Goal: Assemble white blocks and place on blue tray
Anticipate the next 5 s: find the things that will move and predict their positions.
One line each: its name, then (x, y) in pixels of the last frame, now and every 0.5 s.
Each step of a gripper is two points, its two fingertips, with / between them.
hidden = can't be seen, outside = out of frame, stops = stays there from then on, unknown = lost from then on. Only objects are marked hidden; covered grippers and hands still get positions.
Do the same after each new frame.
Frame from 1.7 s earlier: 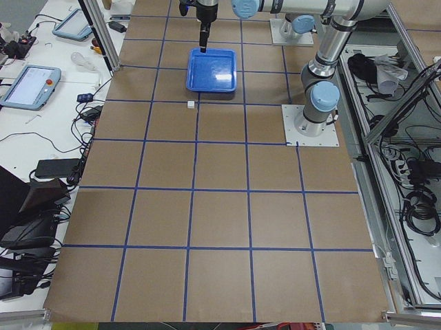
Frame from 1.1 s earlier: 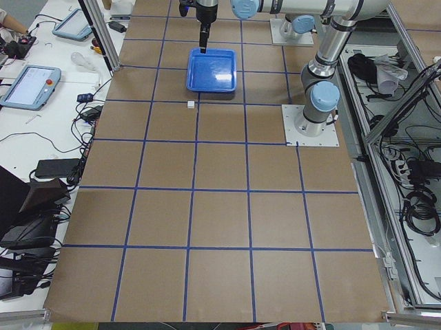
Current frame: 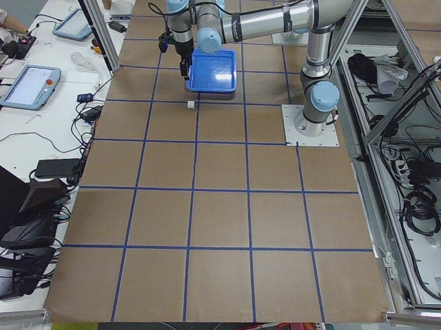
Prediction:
small white block: (191, 105) (191, 105) (191, 105) (191, 105) (191, 105) (190, 105) (191, 95) (193, 82) (198, 74) (205, 71) (211, 71)
robot's left gripper: (188, 81)/(190, 67) (188, 97)/(191, 84) (191, 106)/(194, 93) (190, 110)/(192, 98) (191, 110)/(192, 101) (190, 108)/(191, 103) (187, 101)/(188, 96) (190, 84)/(191, 79) (198, 76)/(198, 71) (208, 74)/(208, 70) (213, 74)/(212, 70)
robot's right gripper: outside outside outside outside outside (204, 4)/(191, 5) (206, 9)/(192, 11) (207, 13)/(194, 15) (207, 15)/(194, 17) stops

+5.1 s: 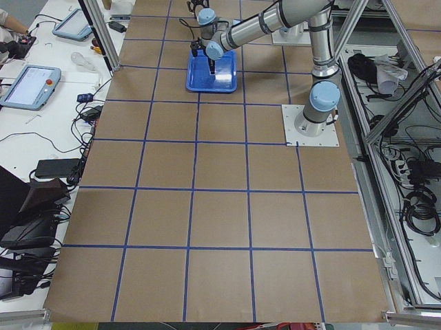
robot's left gripper: (213, 74)/(213, 70) (214, 75)/(214, 69) (210, 74)/(209, 63) (204, 73)/(201, 60) (205, 76)/(202, 62) (209, 82)/(207, 70) (210, 78)/(209, 75) (212, 76)/(211, 75) stops
robot's right gripper: (206, 17)/(197, 19) (204, 18)/(199, 19) (206, 15)/(201, 16) (203, 12)/(198, 14) (202, 24)/(197, 25) (204, 43)/(198, 44) (213, 56)/(207, 56) (217, 60)/(211, 60) (216, 63)/(210, 64) (217, 66)/(211, 66) (217, 67)/(211, 67)

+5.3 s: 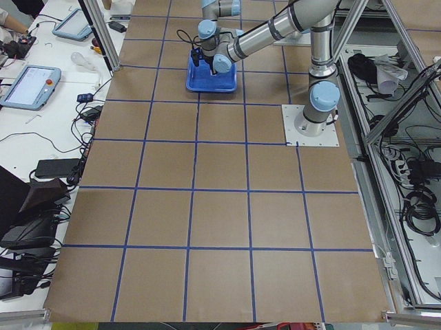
robot's left gripper: (215, 74)/(214, 74) (215, 74)/(215, 73) (215, 74)/(215, 73) (215, 74)/(215, 73) (214, 76)/(213, 75) (214, 75)/(214, 74) (214, 74)/(214, 73) (214, 74)/(214, 73) (214, 74)/(213, 73) (211, 72)/(210, 71) (200, 64)/(200, 62)
robot's right gripper: (218, 68)/(212, 68) (218, 68)/(212, 68) (220, 67)/(210, 67) (221, 62)/(207, 62) (221, 46)/(208, 45) (220, 27)/(208, 26) (218, 16)/(208, 15) (215, 11)/(208, 8) (209, 7)/outside (207, 3)/outside outside

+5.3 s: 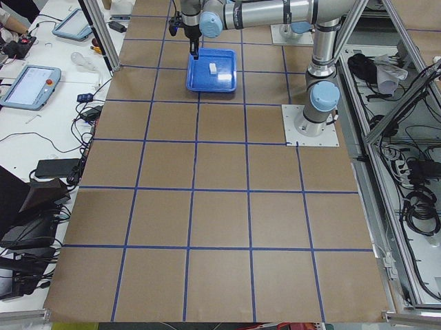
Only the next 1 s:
robot's left gripper: (197, 60)/(197, 58) (202, 53)/(203, 49) (201, 52)/(204, 39)

